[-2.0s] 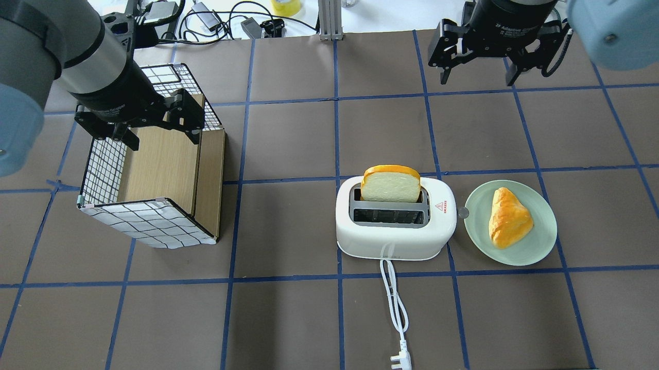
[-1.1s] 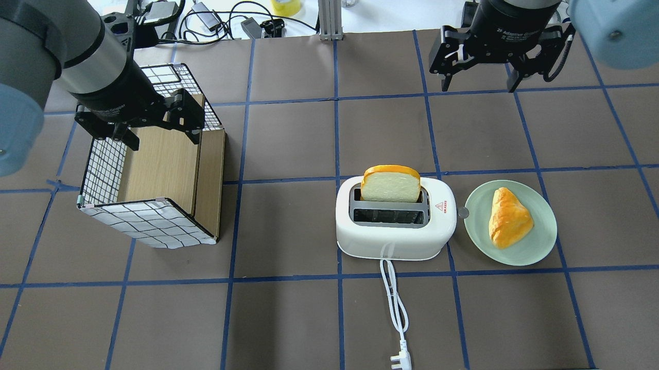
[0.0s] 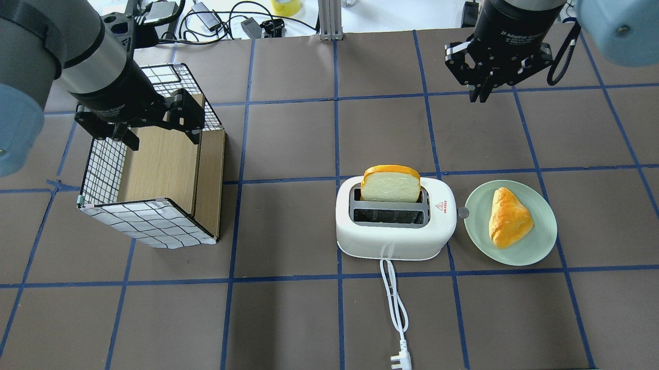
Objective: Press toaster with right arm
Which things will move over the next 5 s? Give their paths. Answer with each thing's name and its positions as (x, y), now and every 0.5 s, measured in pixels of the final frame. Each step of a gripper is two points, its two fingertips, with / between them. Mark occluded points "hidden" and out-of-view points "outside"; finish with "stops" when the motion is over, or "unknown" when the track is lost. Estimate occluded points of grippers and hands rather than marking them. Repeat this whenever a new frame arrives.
robot's right gripper: (474, 97)/(482, 97) (483, 105)/(483, 105) (516, 134)/(516, 135) (505, 166)/(505, 166) (495, 186)/(495, 186) (478, 192)/(478, 192) (474, 195)/(474, 195) (469, 202)/(469, 202) (466, 206)/(466, 206) stops

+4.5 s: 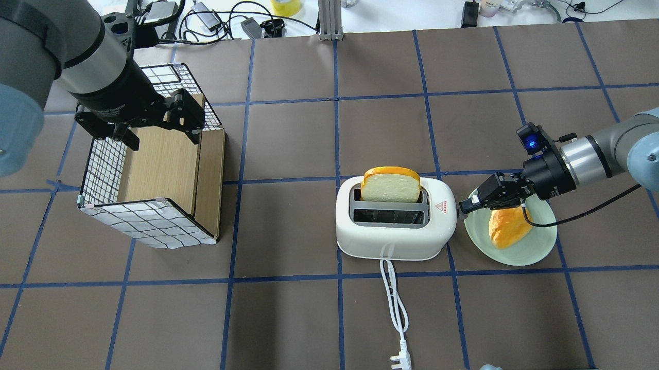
robot's right gripper: (463, 207)/(463, 207) (462, 209)/(462, 209) (461, 209)/(461, 209) (462, 212)/(462, 212) (461, 214)/(461, 214) (464, 217)/(464, 217) (465, 219)/(465, 219) (463, 219)/(464, 219) (470, 211)/(470, 211) (507, 174)/(508, 174) (543, 124)/(543, 124)

